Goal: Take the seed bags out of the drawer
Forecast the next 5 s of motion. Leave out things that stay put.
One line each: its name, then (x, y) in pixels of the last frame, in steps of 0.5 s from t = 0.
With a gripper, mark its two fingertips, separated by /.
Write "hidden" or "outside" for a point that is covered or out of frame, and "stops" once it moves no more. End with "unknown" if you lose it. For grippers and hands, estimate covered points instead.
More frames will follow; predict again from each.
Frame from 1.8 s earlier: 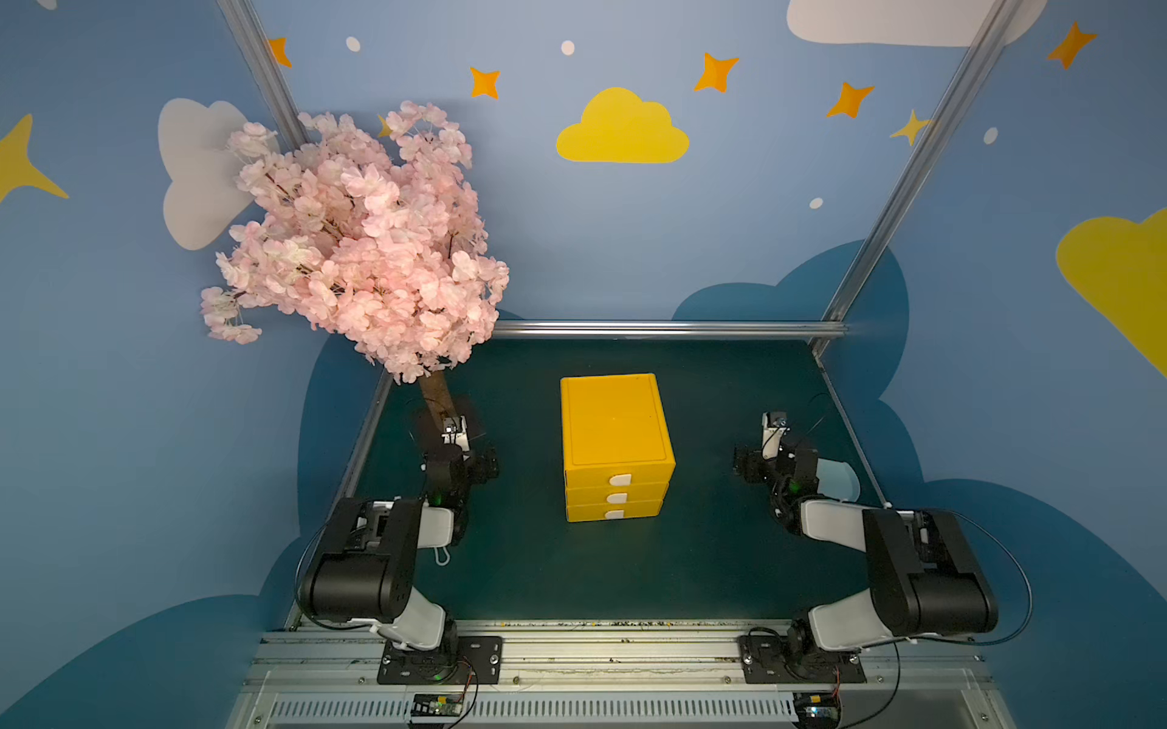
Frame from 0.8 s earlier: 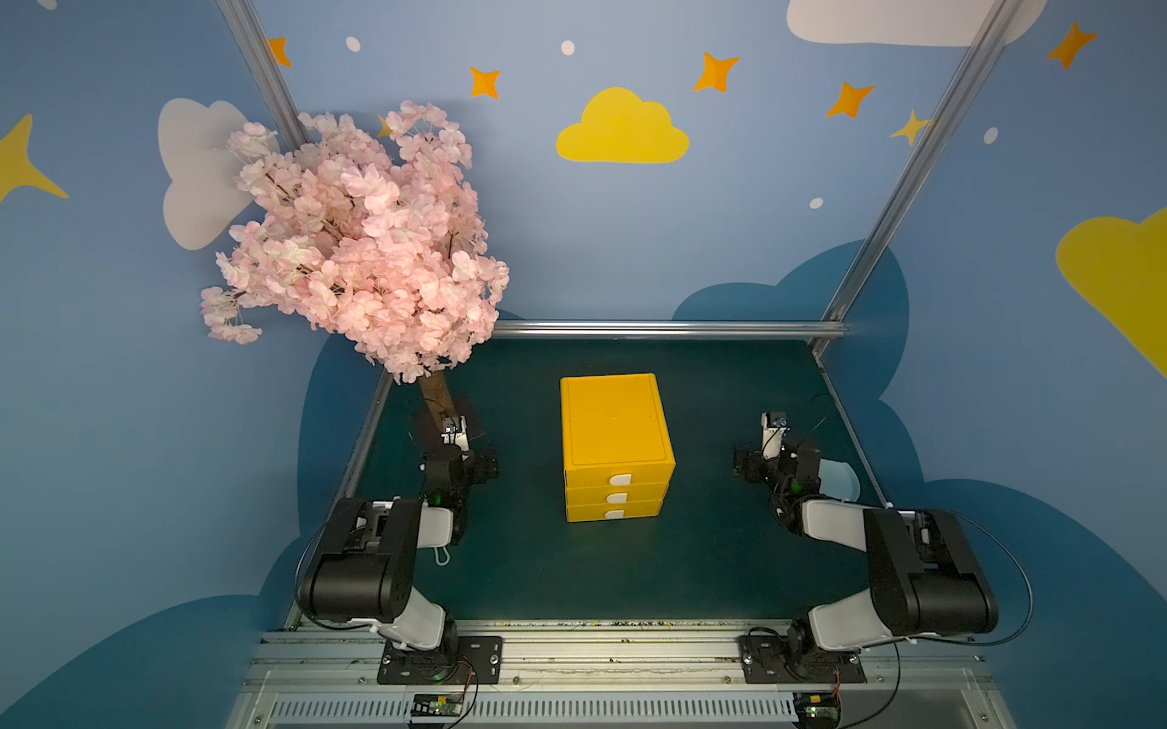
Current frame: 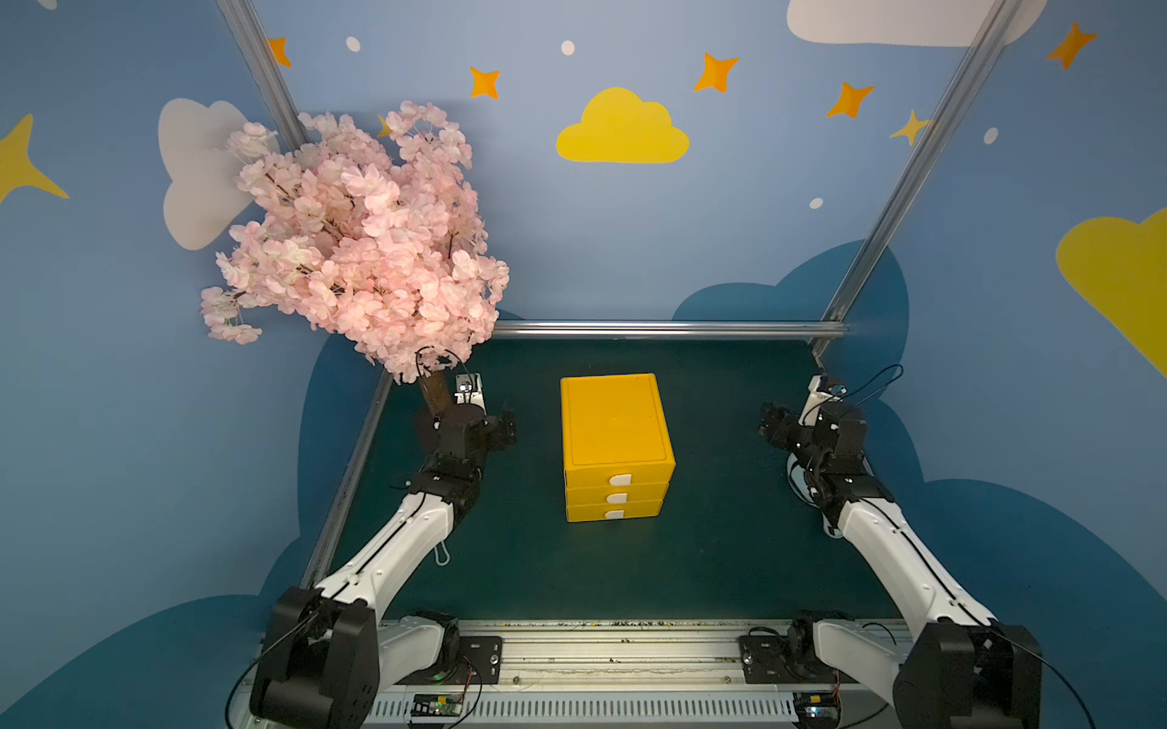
left gripper: (514, 437)/(514, 419) (528, 480)/(528, 460) (544, 493)/(543, 473) (560, 496)/(558, 477) (577, 504)/(576, 484) (579, 513)/(579, 489) (548, 495)/(549, 470) (532, 449)/(530, 429) (545, 426)/(543, 411) (553, 429)/(551, 413) (554, 451)/(552, 434)
right gripper: (762, 430)/(764, 412) (723, 447)/(726, 435) (692, 441)/(695, 430) (671, 430)/(672, 418) (669, 415)/(669, 402) (673, 406)/(674, 394) (693, 429)/(695, 418) (701, 476)/(705, 465) (687, 486)/(690, 476) (677, 468)/(681, 459) (672, 455)/(675, 444)

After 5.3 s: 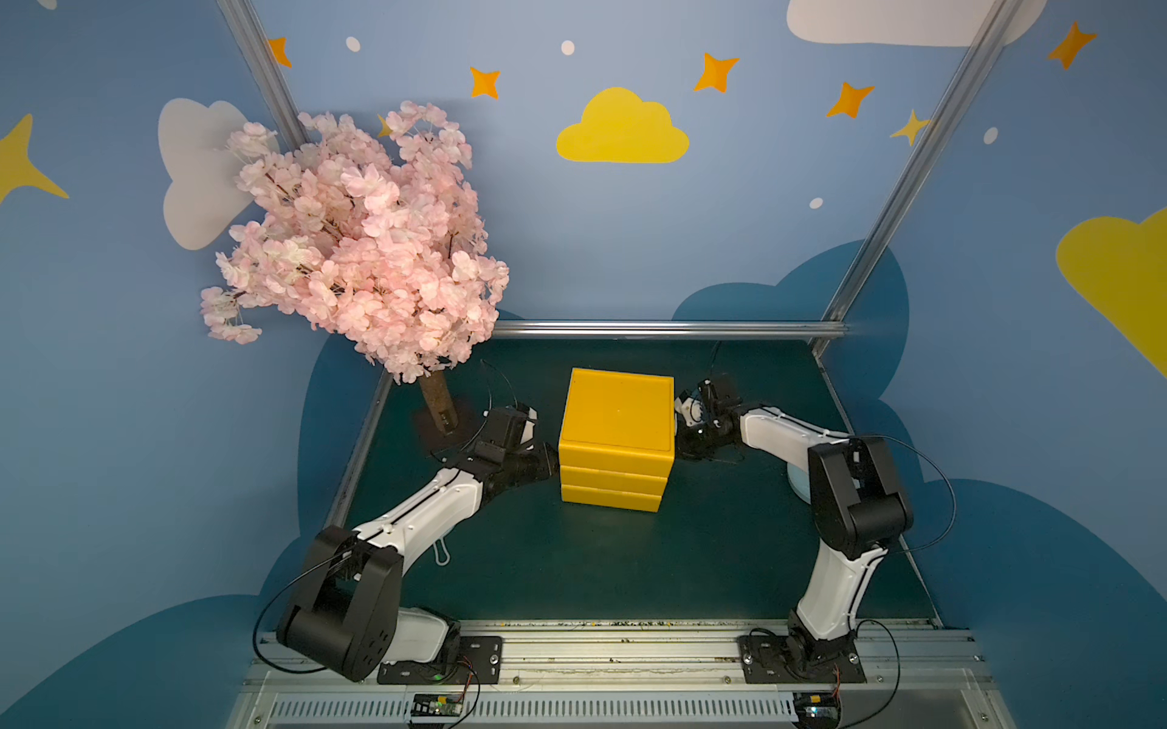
yellow drawer cabinet: (616, 437) (591, 457) (589, 459) (593, 456) (591, 453) stops
yellow drawer with white handle: (620, 425) (593, 443) stops
left gripper: (558, 470)/(556, 454) (529, 487)/(525, 465) (518, 477)/(514, 456) (529, 446)/(527, 425) (527, 443)/(524, 422) (520, 450)/(516, 428) (527, 483)/(529, 455) (566, 450)/(572, 421) (583, 428)/(586, 401) stops
right gripper: (667, 452)/(669, 441) (645, 457)/(647, 447) (660, 476)/(664, 465) (652, 500)/(655, 489) (652, 503)/(656, 492) (656, 498)/(660, 487) (679, 477)/(682, 466) (673, 459)/(673, 441) (658, 449)/(657, 429) (650, 447)/(650, 427) (647, 447)/(649, 428)

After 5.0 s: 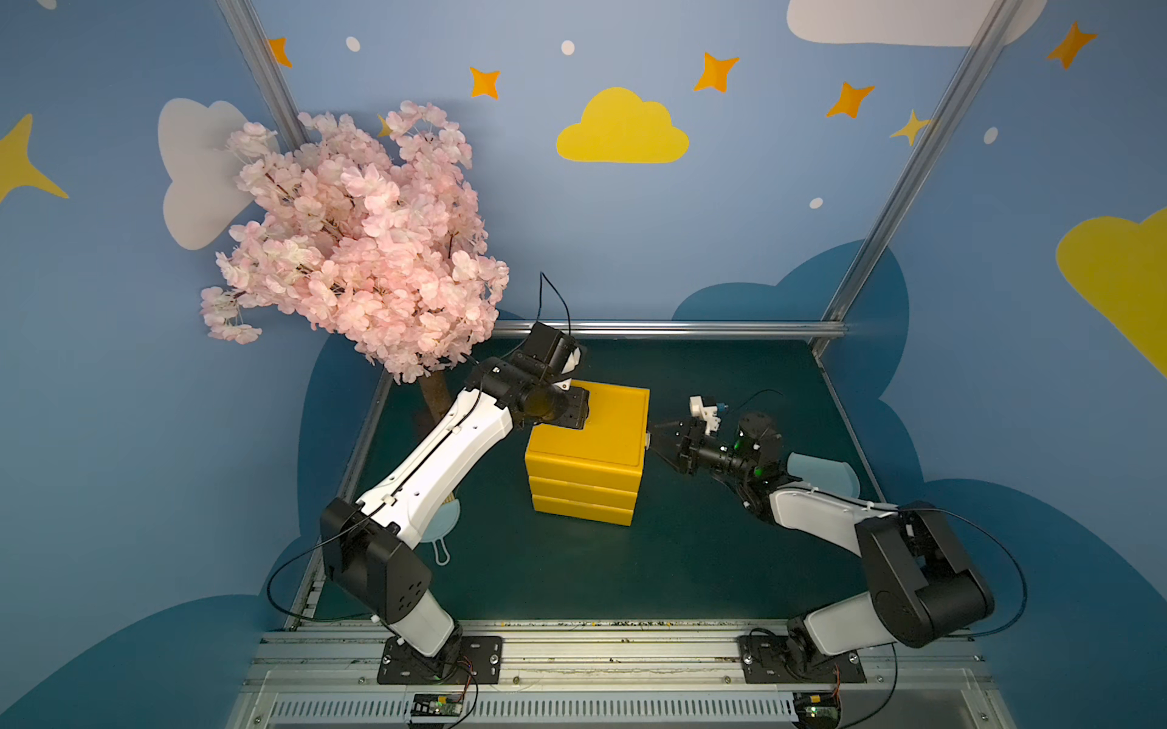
yellow drawer with white handle: (593, 436) (587, 434) (585, 434) (598, 434) (621, 438) (634, 441) stops
right gripper: (647, 447)/(649, 428) (642, 443)/(644, 428) (642, 439)/(642, 434) (652, 442)/(652, 435) (677, 447)/(677, 441) (694, 454)/(694, 446) (690, 455)/(691, 442) stops

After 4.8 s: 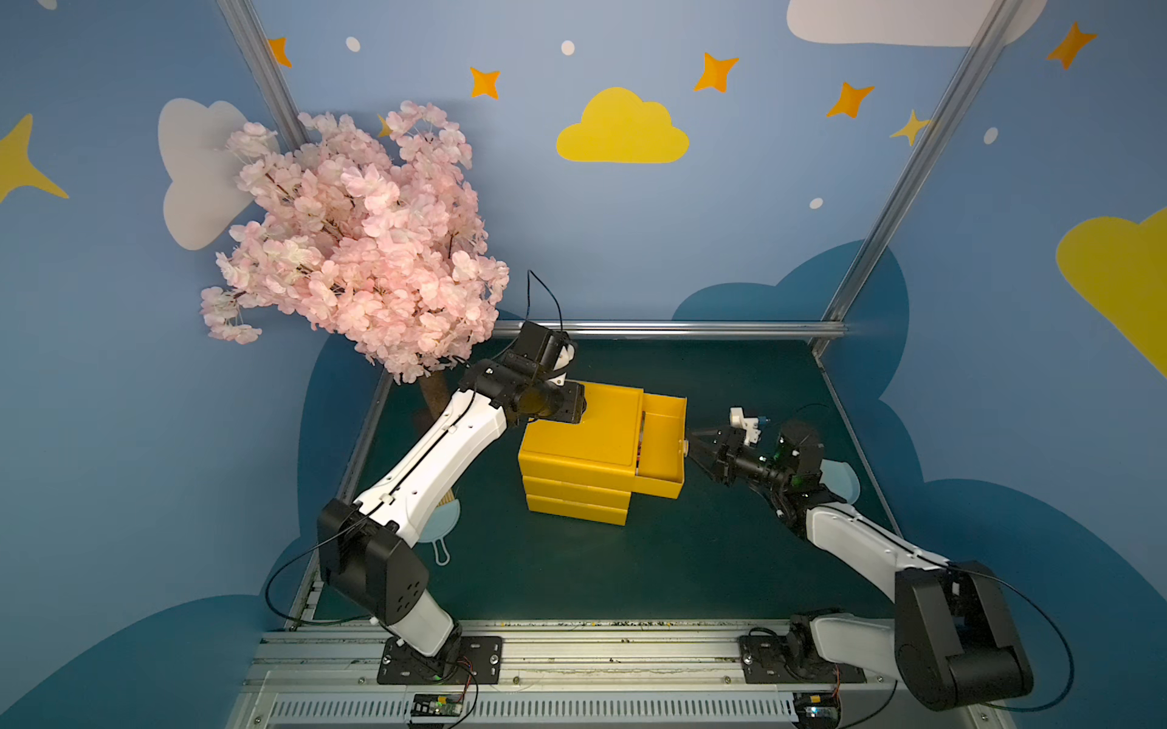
yellow drawer with white handle: (633, 441) (633, 441) (634, 441) (633, 441) (633, 441) (634, 440) (637, 439) (652, 439) (672, 440) stops
right gripper: (684, 454)/(684, 437) (682, 450)/(682, 443) (687, 450)/(687, 443) (699, 435)/(699, 428) (699, 428)/(699, 419) (686, 437)/(685, 420) (680, 443)/(678, 421) (694, 442)/(692, 421) (714, 439)/(712, 420) (714, 438)/(708, 420) (690, 429)/(682, 414)

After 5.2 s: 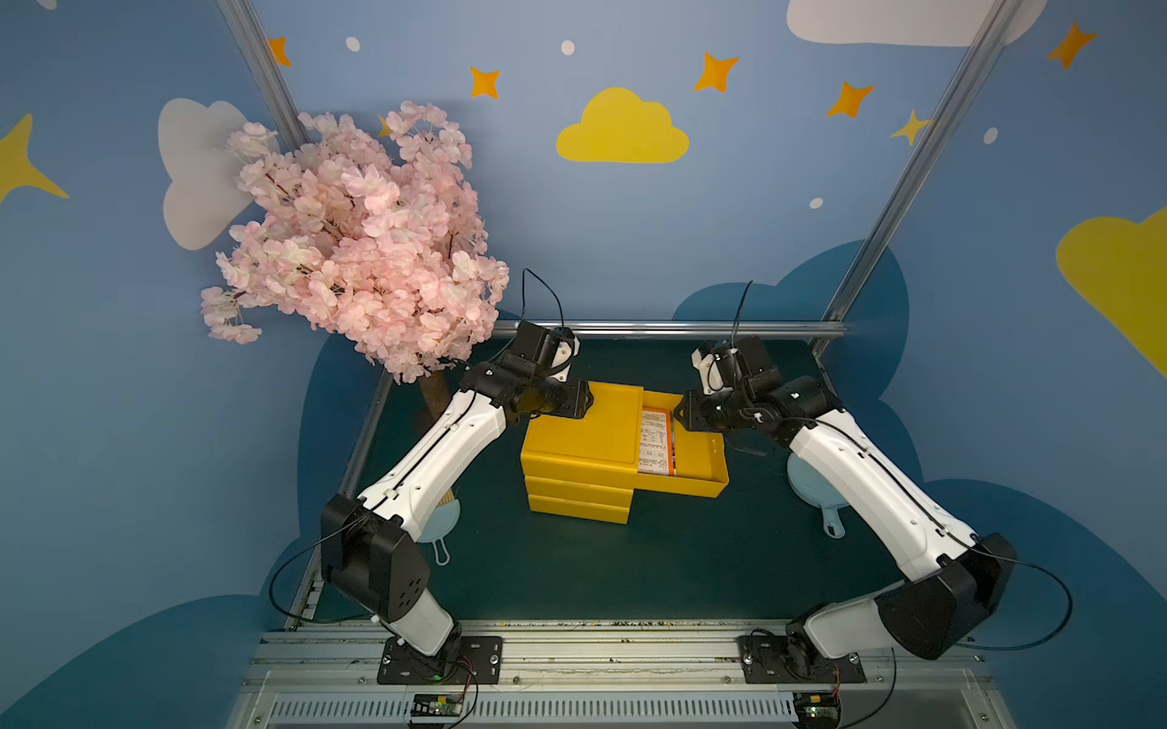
orange and white seed bag: (651, 443) (651, 443) (651, 443) (651, 443) (652, 442) (663, 433) (706, 408) (753, 394) (745, 428) (715, 438) (713, 443)
right gripper: (682, 426)/(673, 412) (666, 434)/(661, 422) (662, 435)/(658, 425) (661, 434)/(658, 427) (664, 430)/(662, 426) (679, 417)/(677, 413) (729, 389)/(728, 386) (780, 378)/(780, 375) (764, 412)/(764, 408) (728, 423)/(726, 416) (736, 419)/(731, 408)

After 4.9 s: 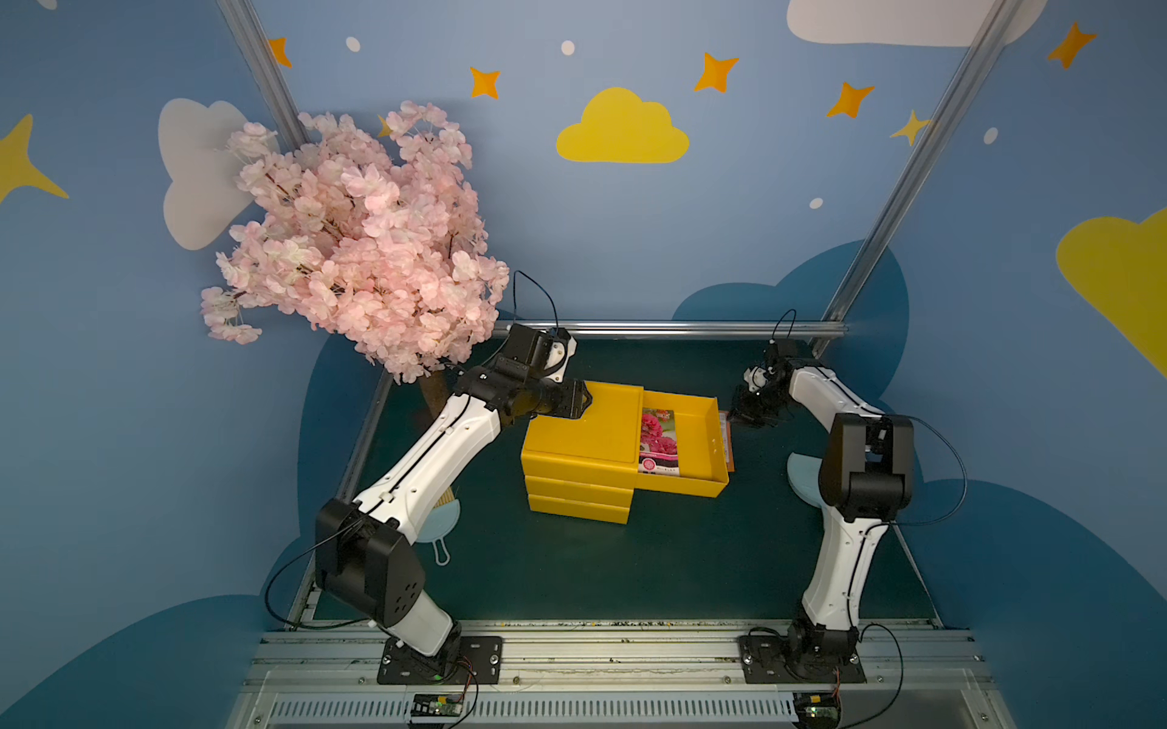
pink flower seed bag: (655, 441) (655, 441) (655, 441) (655, 441) (655, 441) (647, 443) (651, 441) (662, 436) (707, 426) (720, 433) (722, 434)
right gripper: (735, 421)/(729, 410) (733, 407)/(729, 394) (707, 414)/(703, 397) (673, 441)/(667, 425) (664, 439)/(660, 425) (664, 432)/(664, 426) (669, 423)/(667, 419) (682, 412)/(680, 406) (726, 401)/(724, 395) (774, 383)/(774, 377) (771, 381)/(771, 374)

